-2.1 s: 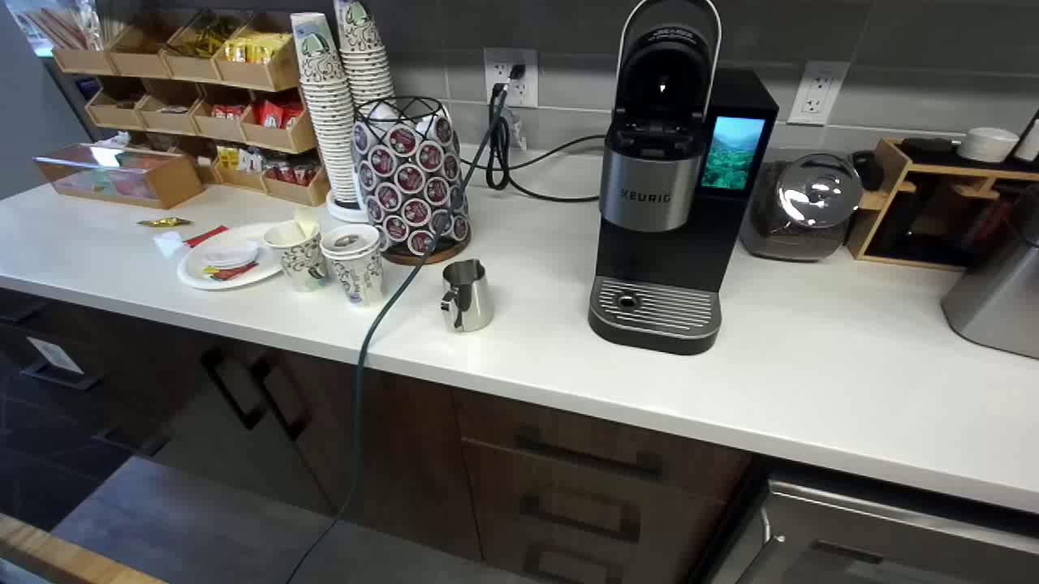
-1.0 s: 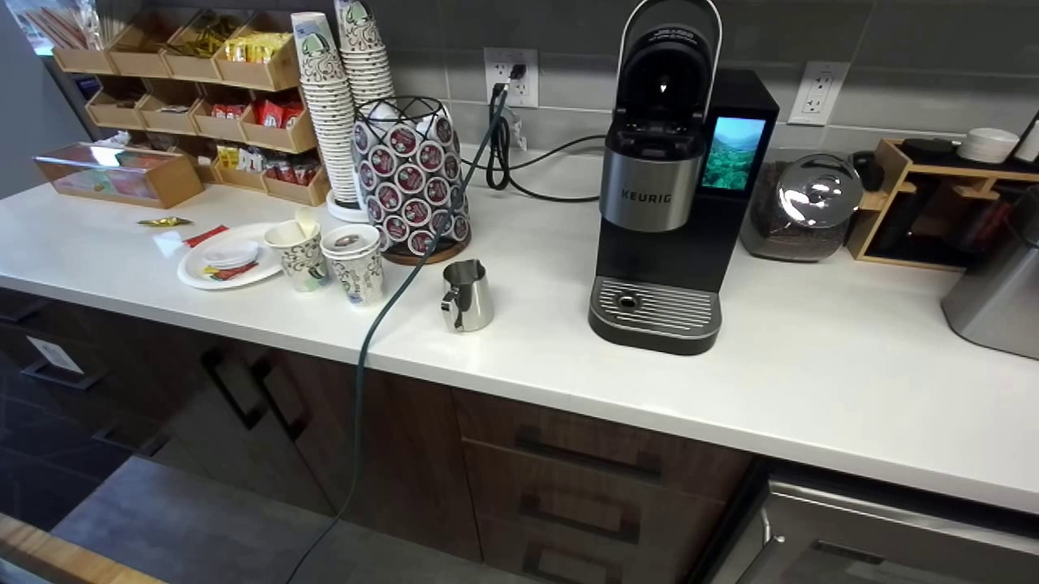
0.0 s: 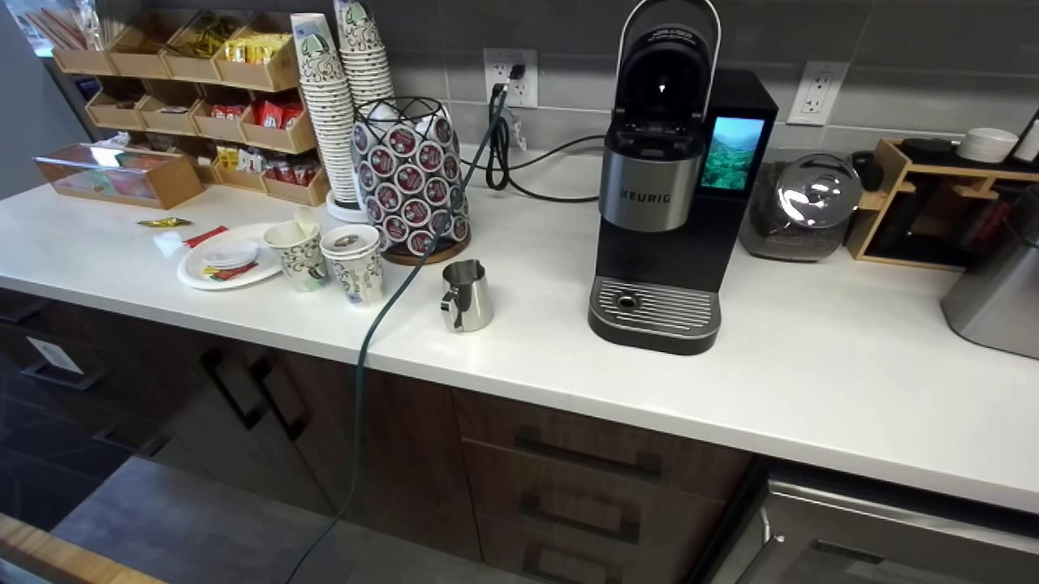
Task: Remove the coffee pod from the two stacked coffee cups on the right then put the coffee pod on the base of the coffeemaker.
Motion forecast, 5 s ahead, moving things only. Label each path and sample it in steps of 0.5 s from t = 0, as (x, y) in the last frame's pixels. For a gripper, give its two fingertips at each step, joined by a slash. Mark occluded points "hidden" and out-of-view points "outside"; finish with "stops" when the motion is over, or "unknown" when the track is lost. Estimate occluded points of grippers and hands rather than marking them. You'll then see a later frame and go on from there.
gripper: outside outside (191, 198)/(157, 184) (202, 198)/(168, 184) (308, 195)/(286, 174) (363, 220)/(350, 205) (354, 212)/(337, 197) (350, 225)/(322, 208) (339, 241)/(305, 216) (352, 243)/(335, 226) (365, 246)/(352, 231)

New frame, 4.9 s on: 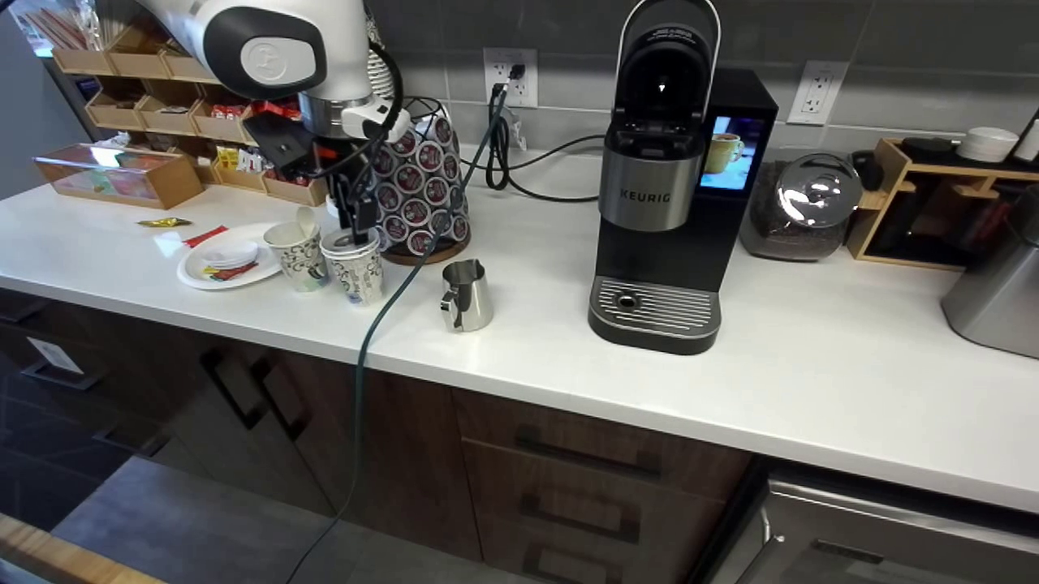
white coffee pod: (349, 250) (349, 250) (343, 251) (336, 250) (334, 223) (350, 200) (395, 192) (428, 202) (440, 211) (445, 217) (437, 220)
gripper: (362, 244)/(348, 229) (366, 253)/(357, 242) (354, 247)/(353, 246) (345, 238)/(345, 238) (337, 211)/(337, 211) (354, 177)/(354, 177) (403, 170)/(403, 170) (444, 189)/(444, 188) (454, 199)/(454, 198) (455, 201)/(455, 200) (439, 207)/(439, 206)

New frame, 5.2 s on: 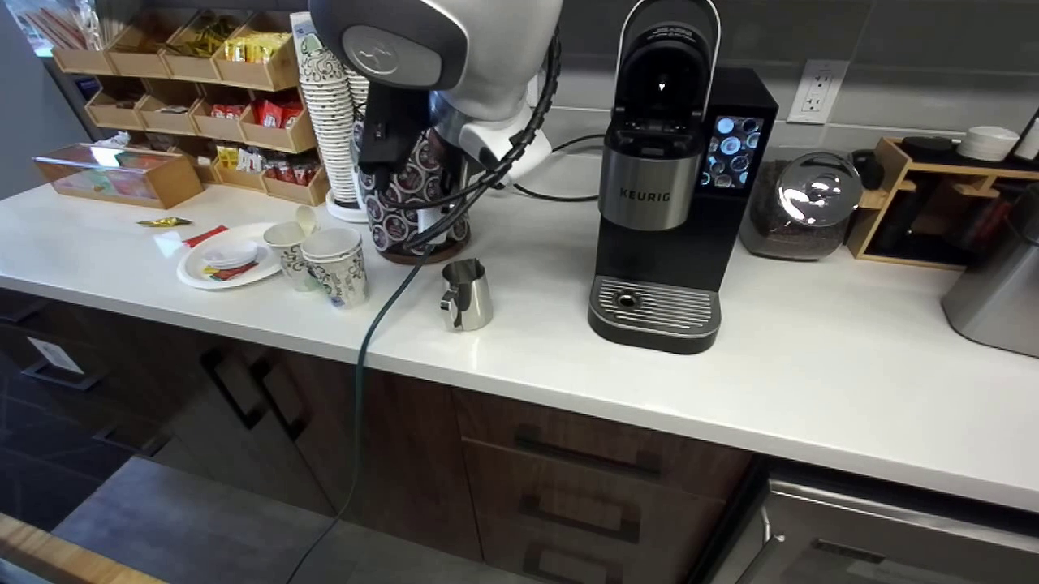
white coffee pod: (433, 221) (472, 240) (511, 260) (518, 285) (523, 300) hidden hidden hidden hidden hidden hidden
gripper: (444, 210)/(444, 209) (487, 216)/(487, 215) (526, 250)/(527, 249) (542, 293)/(542, 292) (545, 295)/(545, 294) (585, 285)/(586, 284) (629, 273)/(629, 272) (656, 278)/(656, 277) (652, 295)/(652, 294) (666, 296)/(667, 295) (661, 306)/(661, 305)

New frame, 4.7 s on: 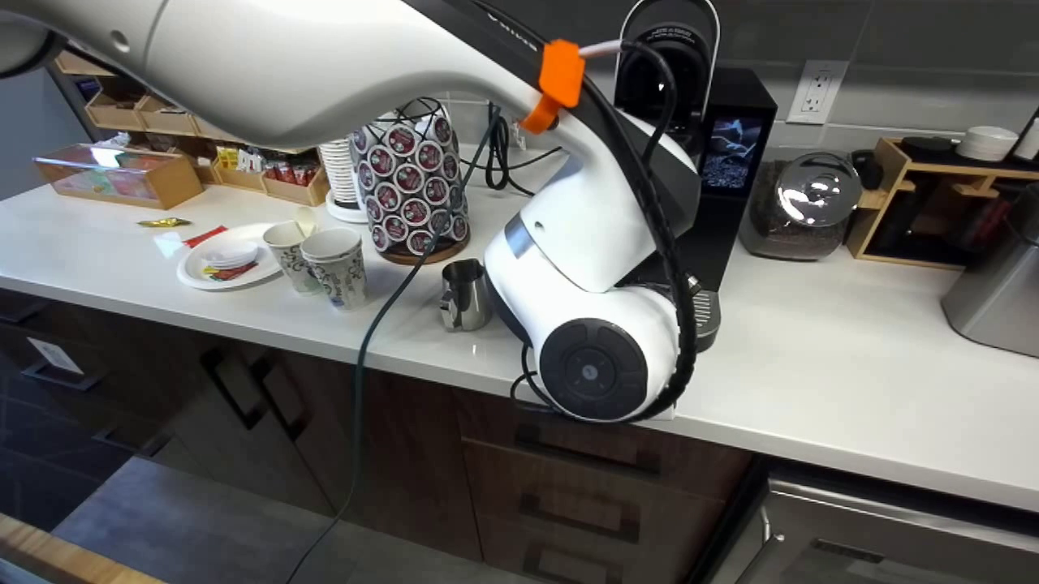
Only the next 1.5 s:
gripper: (664, 308)/(665, 308) (650, 293)/(650, 292) (638, 271)/(642, 268) (670, 326)/(705, 296)

